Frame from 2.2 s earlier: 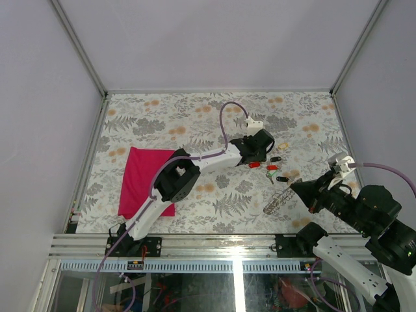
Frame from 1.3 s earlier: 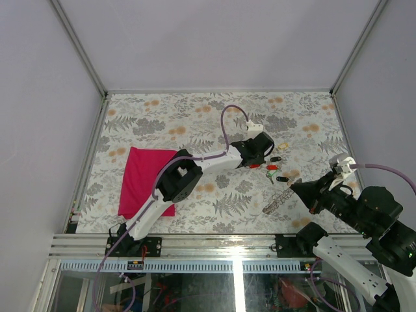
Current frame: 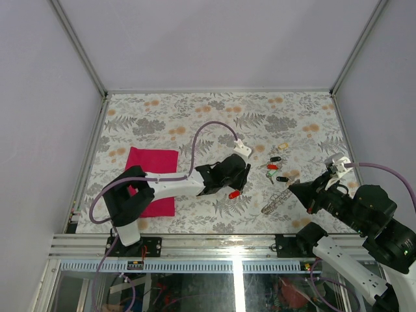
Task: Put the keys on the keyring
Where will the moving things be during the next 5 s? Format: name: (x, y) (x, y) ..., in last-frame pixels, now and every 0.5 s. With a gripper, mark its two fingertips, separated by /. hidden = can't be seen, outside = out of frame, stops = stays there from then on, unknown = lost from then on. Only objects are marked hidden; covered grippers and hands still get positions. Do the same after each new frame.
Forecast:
key with red tag: (237, 193) (237, 193) hidden hidden hidden hidden hidden (215, 174) (218, 180) (225, 187) (223, 187)
large metal keyring with clips: (280, 197) (280, 197) (280, 198) (281, 199) (280, 198) (280, 198) (275, 196) (260, 193) (252, 189) (245, 187) (240, 192)
robot's left gripper: (239, 177)/(244, 179) (235, 180)/(244, 179) (234, 187)/(242, 186) (237, 187)/(243, 186) (235, 187)/(238, 187) (234, 186)/(234, 186) (223, 173)/(224, 173) (214, 167)/(215, 167) (221, 172)/(221, 172) (228, 185)/(228, 185) (227, 187)/(227, 187)
robot's right gripper: (290, 185)/(290, 185) (289, 186)/(289, 186) (290, 186)/(290, 186) (290, 187)/(290, 187) (290, 187)/(290, 187) (290, 187)/(290, 187) (283, 184)/(283, 184) (266, 181)/(266, 181) (252, 176)/(252, 176) (249, 180)/(249, 180) (243, 185)/(243, 185)

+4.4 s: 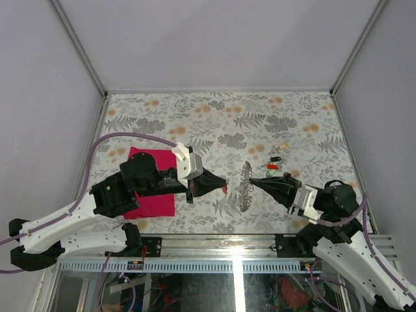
key with red tag: (225, 187) (224, 187) (222, 186) (221, 180) (222, 177) (223, 175) (224, 174) stops
large metal keyring with clips: (246, 187) (241, 191) (236, 195) (235, 188) (234, 189) (232, 190) (231, 189) (231, 187) (231, 186) (232, 184) (234, 182)
robot's left gripper: (227, 183)/(227, 183) (228, 187)/(228, 187) (226, 183)/(226, 183) (224, 175)/(224, 175) (224, 170)/(224, 170) (225, 169)/(225, 169) (226, 168)/(226, 168) (226, 169)/(226, 169) (227, 171)/(227, 172) stops
robot's right gripper: (249, 180)/(249, 180) (244, 186)/(244, 186) (237, 178)/(237, 178) (237, 173)/(237, 173) (232, 171)/(232, 171) (232, 172)/(232, 172) (232, 172)/(232, 172) (232, 170)/(232, 170) (233, 168)/(233, 168) (234, 166)/(234, 166) (235, 162)/(235, 162)

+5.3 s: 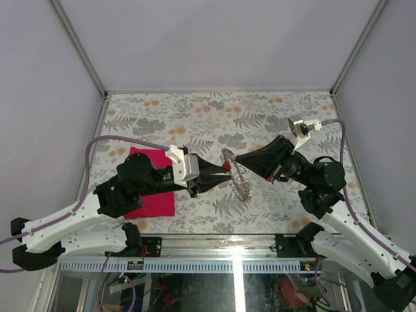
key with red tag: (227, 165) (234, 166) (238, 174) (238, 177) (238, 179) (236, 182) (230, 186) (223, 191) (220, 192) stops
large metal keyring with clips: (236, 175) (239, 181) (242, 180) (243, 184) (243, 186) (241, 187) (236, 190) (230, 193) (227, 195) stops
robot's left gripper: (231, 171)/(232, 176) (224, 165)/(227, 177) (233, 161)/(236, 176) (238, 162)/(241, 171) (244, 168)/(244, 171) (243, 171)/(243, 172) (232, 176)/(233, 176) (228, 183)/(228, 183) stops
robot's right gripper: (237, 157)/(237, 157) (243, 162)/(243, 162) (247, 165)/(247, 165) (247, 169)/(247, 169) (246, 170)/(246, 170) (248, 173)/(248, 168) (248, 174)/(252, 157) (241, 185)/(243, 174) (237, 184)/(237, 172) (239, 186)/(247, 165) (240, 184)/(251, 166)

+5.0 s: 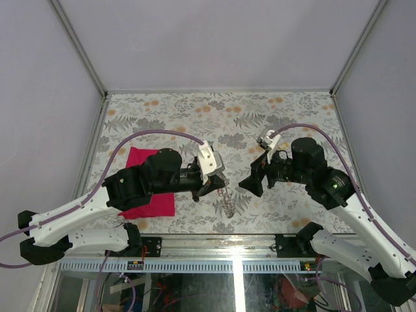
robot's left gripper: (225, 184)/(225, 184) (225, 185)/(225, 185) (225, 186)/(225, 186) (226, 186)/(227, 186) (227, 186)/(227, 186) (228, 187)/(228, 187) (227, 187)/(228, 187) (227, 186)/(227, 186) (227, 183)/(228, 187) (223, 181)/(225, 187) (223, 181)/(224, 193)
robot's right gripper: (240, 184)/(251, 166) (234, 188)/(234, 172) (230, 187)/(229, 176) (227, 187)/(226, 179) (228, 189)/(226, 178) (229, 188)/(227, 177) (228, 187)/(227, 179) (227, 184)/(227, 184) (228, 184)/(228, 184) (229, 181)/(229, 181) (231, 186)/(231, 186)

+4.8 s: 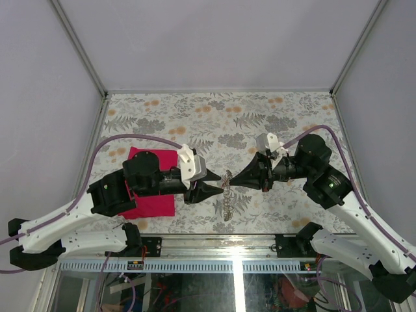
large metal keyring with clips: (228, 196) (230, 200) (231, 203) (231, 202) (231, 194) (231, 187) (233, 187) (233, 187) (233, 188) (228, 192) (224, 195)
robot's left gripper: (222, 181)/(224, 190) (225, 183)/(226, 196) (228, 191)/(228, 194) (228, 192)/(228, 192) (229, 184)/(229, 184) (232, 179)/(232, 179) (228, 172)/(230, 181) (230, 172)/(232, 180) (233, 176)/(233, 177) (230, 180)/(230, 180) (226, 185)/(226, 185)
robot's right gripper: (230, 182)/(230, 182) (232, 189)/(232, 189) (233, 190)/(233, 190) (234, 189)/(234, 189) (235, 181)/(235, 181) (235, 171)/(235, 171) (234, 170)/(234, 170) (233, 171)/(233, 171) (233, 172)/(233, 172) (235, 182)/(235, 168) (232, 188)/(232, 174)

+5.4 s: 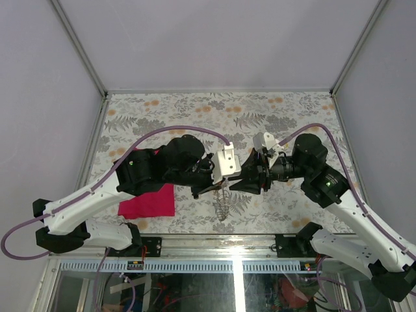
key with red tag: (216, 189) (216, 189) (215, 189) (217, 189) (220, 190) (221, 188) (221, 187) (223, 185) (225, 184) stops
robot's left gripper: (221, 186)/(221, 186) (221, 186)/(221, 187) (220, 185)/(220, 185) (218, 183)/(219, 186) (220, 183)/(221, 186) (222, 183)/(223, 186) (222, 184)/(222, 185) (224, 182)/(224, 182) (227, 180)/(227, 182) (220, 175)/(222, 183) (225, 175)/(227, 186)
robot's right gripper: (230, 188)/(229, 179) (225, 183)/(224, 177) (221, 185)/(221, 183) (222, 184)/(222, 184) (226, 184)/(226, 184) (225, 183)/(225, 183) (226, 182)/(226, 182) (227, 179)/(227, 179) stops

